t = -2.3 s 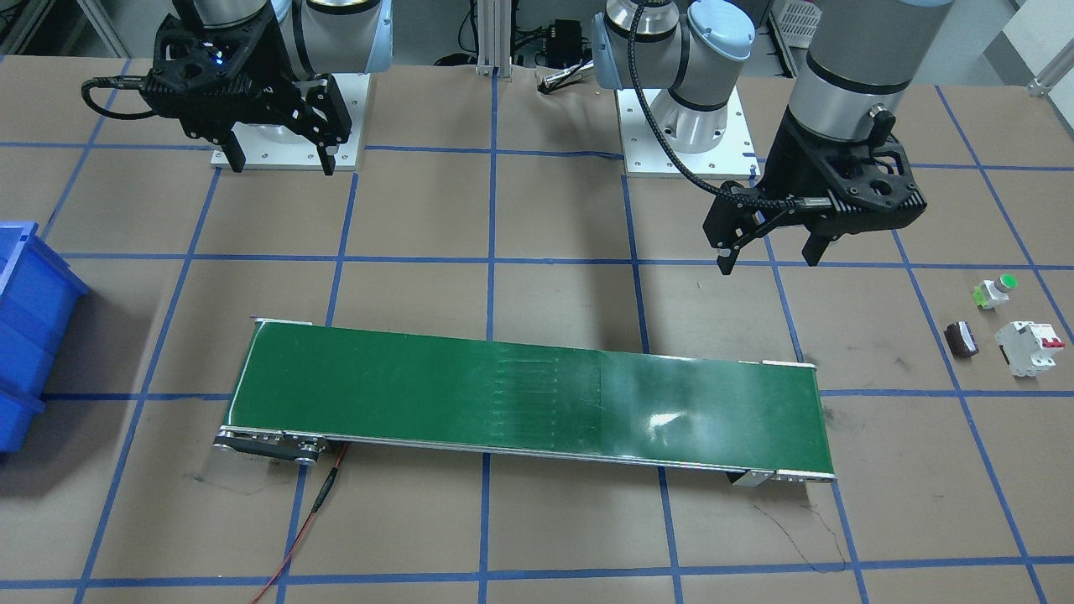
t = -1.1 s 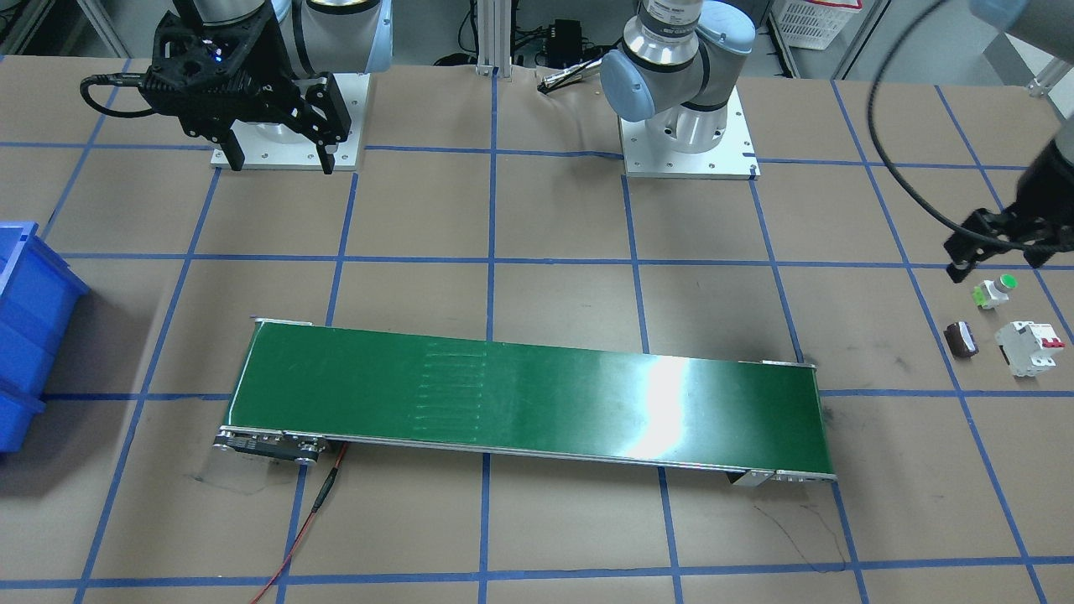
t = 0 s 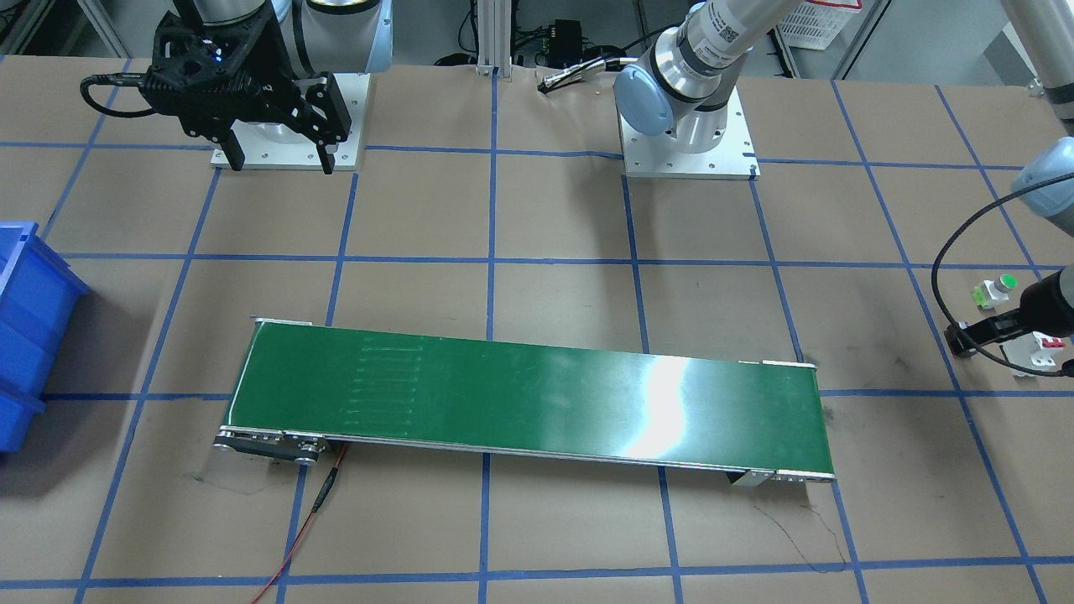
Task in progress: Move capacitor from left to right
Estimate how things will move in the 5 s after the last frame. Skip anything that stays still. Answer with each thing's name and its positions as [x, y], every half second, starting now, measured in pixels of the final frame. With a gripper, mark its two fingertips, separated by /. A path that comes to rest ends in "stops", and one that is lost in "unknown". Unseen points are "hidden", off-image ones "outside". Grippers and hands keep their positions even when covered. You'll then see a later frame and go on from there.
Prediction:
dark cylindrical capacitor: [960, 339] [960, 339] [960, 339] [960, 339] [960, 339] [960, 339] [960, 339] [960, 339] [960, 339] [969, 329] [980, 316]
robot's left gripper: [1006, 334]/[955, 348] [1004, 328]/[953, 342] [995, 329]/[945, 340] [984, 335]/[933, 340] [990, 338]/[937, 340] [990, 339]/[938, 341] [988, 342]/[936, 345] [993, 346]/[942, 349] [989, 345]/[941, 348] [976, 349]/[947, 350] [989, 325]/[969, 326]

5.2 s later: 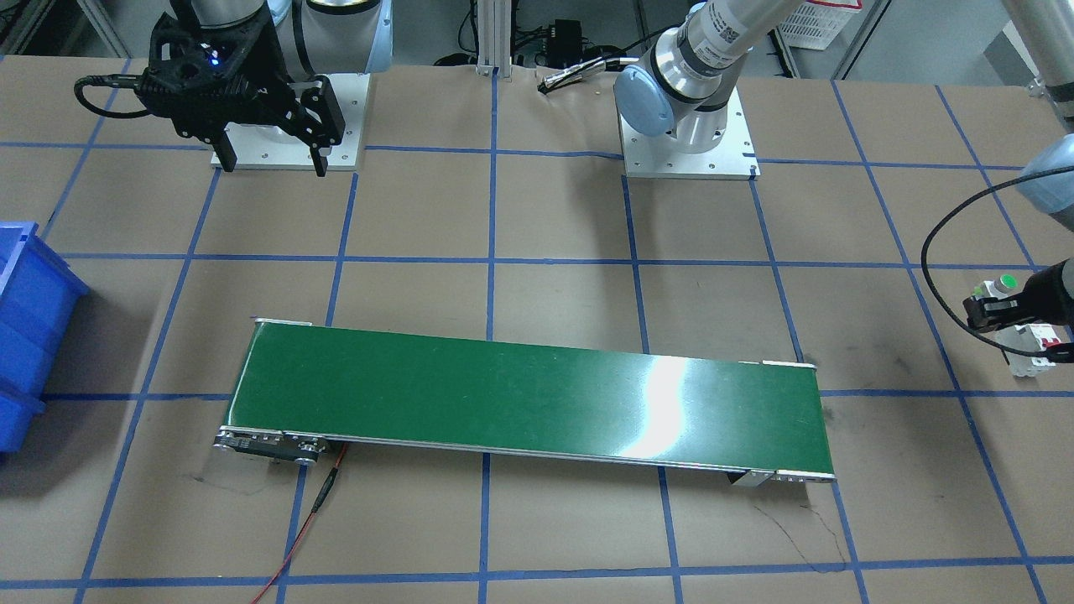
dark cylindrical capacitor: [983, 312] hidden hidden hidden hidden [789, 404] [762, 403] [730, 402] [699, 401] [669, 399] [644, 398]
robot's left gripper: [1009, 321]/[987, 322] [968, 358]/[939, 355] [895, 397]/[868, 394] [850, 428]/[826, 426] [827, 425]/[804, 425] [807, 415]/[785, 417] [823, 406]/[759, 406] [825, 352]/[751, 351] [829, 316]/[752, 317] stops
robot's right gripper: [321, 174]/[238, 169] [321, 174]/[239, 169] [321, 175]/[239, 169] [321, 175]/[239, 170] [321, 175]/[239, 170] [321, 176]/[239, 170] [321, 176]/[238, 170] [329, 213]/[249, 209] [343, 312]/[269, 308] [355, 343]/[286, 340] [377, 345]/[313, 346]

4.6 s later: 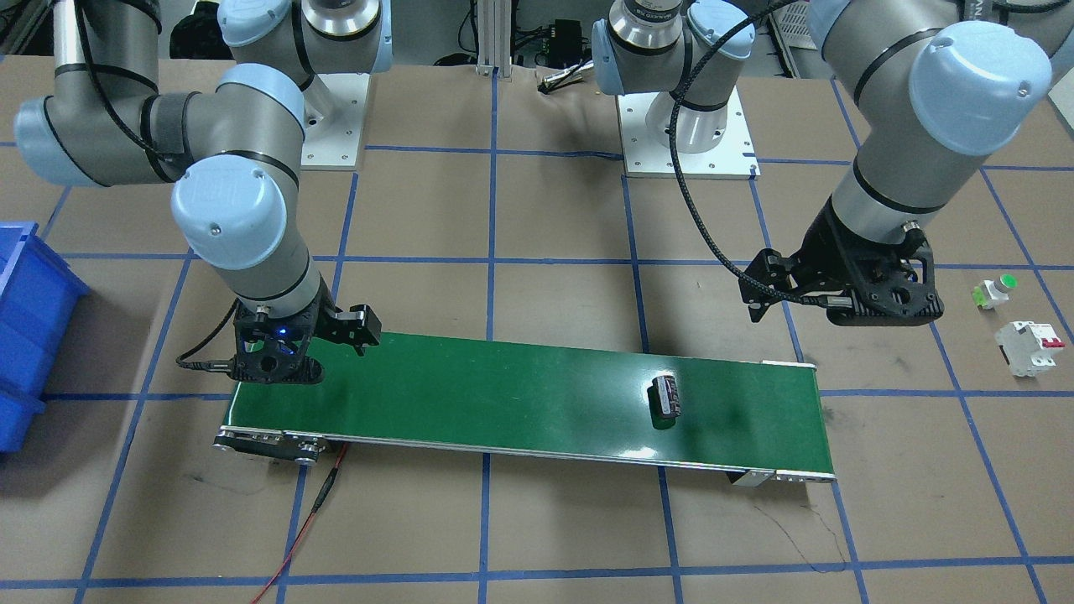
dark cylindrical capacitor: [665, 399] [641, 398] [617, 396] [580, 391] [548, 388] [518, 385] [485, 383] [451, 380] [420, 377] hidden hidden
robot's right gripper: [357, 344]/[288, 342] [376, 345]/[312, 347] [372, 341]/[313, 349] [373, 343]/[315, 350] [377, 346]/[319, 353] [378, 347]/[320, 354] [378, 351]/[319, 359] [381, 354]/[322, 360] [411, 354]/[351, 359] [409, 359]/[354, 363] [373, 362]/[345, 364]

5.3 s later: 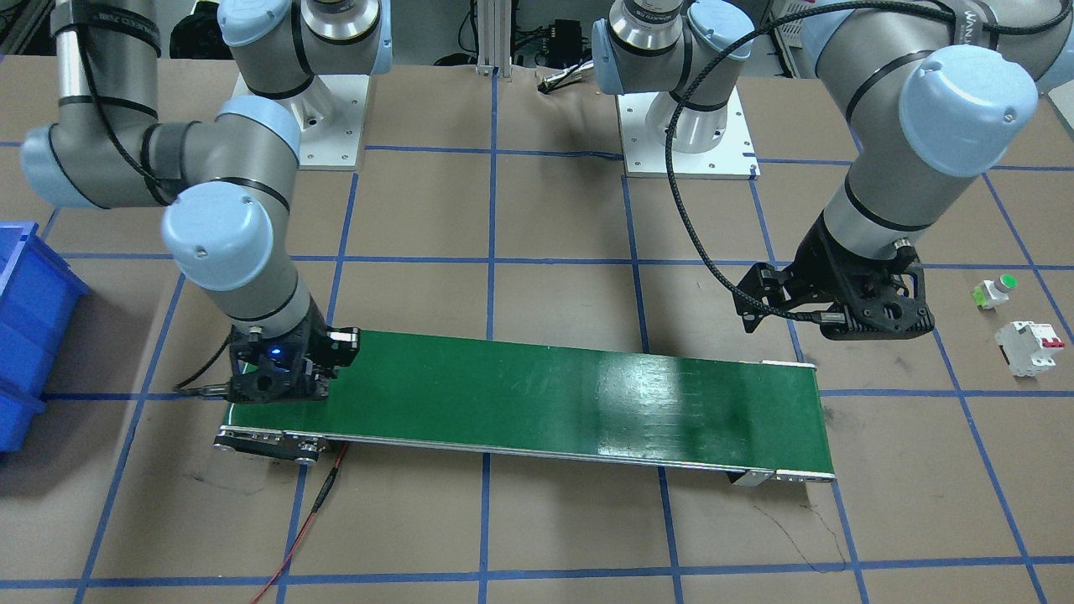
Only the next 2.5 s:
robot's right gripper: [339, 367]/[315, 368] [141, 351]/[110, 353] outside outside outside [34, 264]/outside

